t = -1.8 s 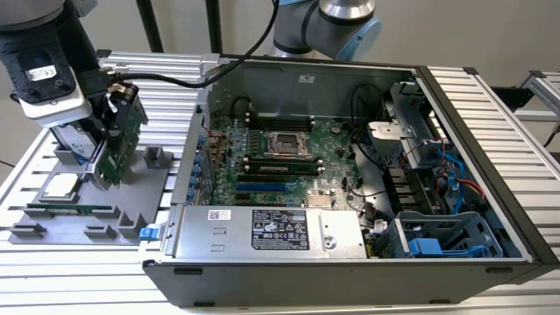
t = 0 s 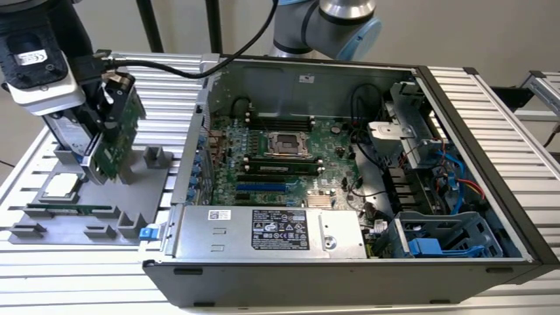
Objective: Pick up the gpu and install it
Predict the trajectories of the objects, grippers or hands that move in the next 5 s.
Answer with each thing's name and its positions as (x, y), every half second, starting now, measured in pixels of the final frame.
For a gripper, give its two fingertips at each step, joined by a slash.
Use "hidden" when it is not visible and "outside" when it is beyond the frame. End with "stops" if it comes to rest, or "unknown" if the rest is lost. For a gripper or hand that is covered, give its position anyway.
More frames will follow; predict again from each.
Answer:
green graphics card: (113, 135) (112, 133) (111, 132) (110, 129) (109, 128) (108, 126) (107, 124) (107, 122) (106, 121) stops
gripper: (108, 136)/(108, 136) (107, 134)/(107, 134) (106, 132)/(106, 132) (105, 130)/(105, 130) (104, 127)/(104, 127) (103, 125)/(103, 125) (102, 124)/(102, 124) (102, 124)/(102, 124) (101, 123)/(101, 123) (100, 120)/(100, 120) (99, 118)/(99, 118)

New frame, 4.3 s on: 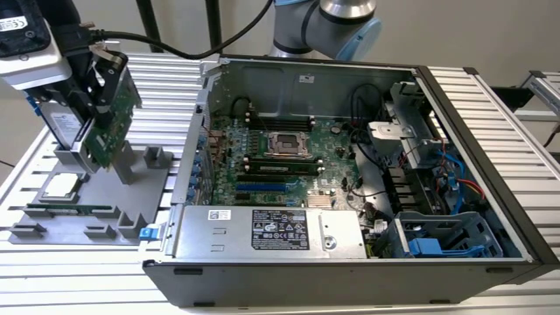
green graphics card: (106, 120) (105, 118) (104, 116) (103, 114) (102, 113) (101, 110) (100, 108) (99, 107) (98, 105) stops
gripper: (100, 121)/(100, 121) (99, 119)/(99, 119) (98, 117)/(98, 117) (97, 116)/(97, 116) (97, 114)/(97, 114) (96, 112)/(96, 112) (94, 109)/(94, 109) (93, 107)/(93, 107) (92, 105)/(92, 105) stops

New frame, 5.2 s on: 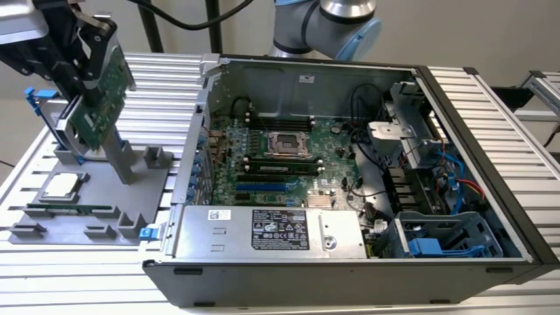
gripper: (89, 100)/(89, 100) (88, 98)/(88, 98) (87, 96)/(87, 96) (86, 94)/(86, 94) (86, 94)/(86, 94) (85, 91)/(85, 91) (84, 90)/(84, 90) (84, 90)/(84, 90) (85, 90)/(85, 90) (90, 90)/(90, 90) (95, 90)/(95, 90)

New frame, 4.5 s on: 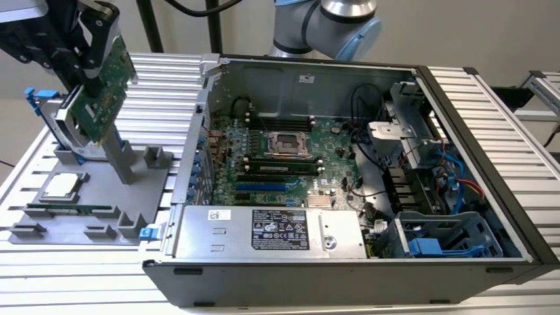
green graphics card: (96, 91) (101, 91) (105, 92) (109, 92) (113, 92) (118, 92) (122, 93) (126, 93) (129, 93) (132, 93) (135, 93)
gripper: (90, 90)/(90, 90) (95, 90)/(95, 90) (100, 90)/(100, 90) (105, 90)/(105, 90) (110, 91)/(110, 91) (114, 91)/(114, 91) (118, 91)/(118, 91) (122, 91)/(122, 91) (125, 91)/(125, 91) (129, 91)/(129, 91) (132, 91)/(132, 91)

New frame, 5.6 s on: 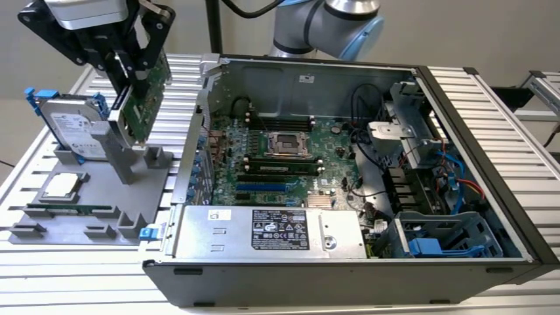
green graphics card: (140, 93) (144, 93) (148, 93) (152, 93) (157, 93) (162, 94) (166, 94) (170, 94) (174, 94) (178, 94) (182, 94)
gripper: (137, 91)/(137, 91) (141, 91)/(141, 91) (145, 92)/(145, 92) (150, 92)/(150, 92) (156, 92)/(156, 92) (160, 92)/(160, 92) (165, 92)/(165, 92) (170, 92)/(170, 92) (174, 92)/(174, 92) (179, 92)/(179, 92) (183, 93)/(183, 93)

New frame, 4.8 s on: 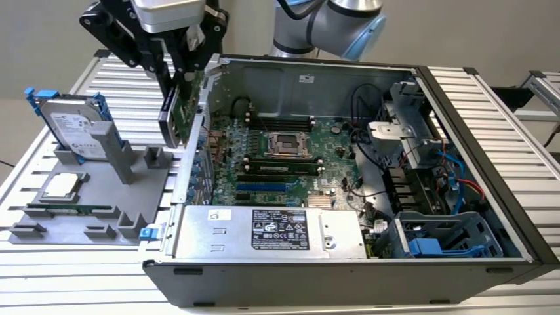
green graphics card: (180, 94) (185, 94) (189, 94) (192, 94) (196, 94) (199, 94) (202, 94) (205, 94) (208, 94) (212, 94) (215, 94)
gripper: (181, 92)/(181, 92) (186, 93)/(186, 93) (190, 93)/(190, 93) (194, 93)/(194, 93) (198, 93)/(198, 93) (201, 93)/(201, 93) (205, 93)/(205, 93) (208, 93)/(208, 93) (212, 93)/(212, 93) (216, 93)/(216, 93) (220, 93)/(220, 93)

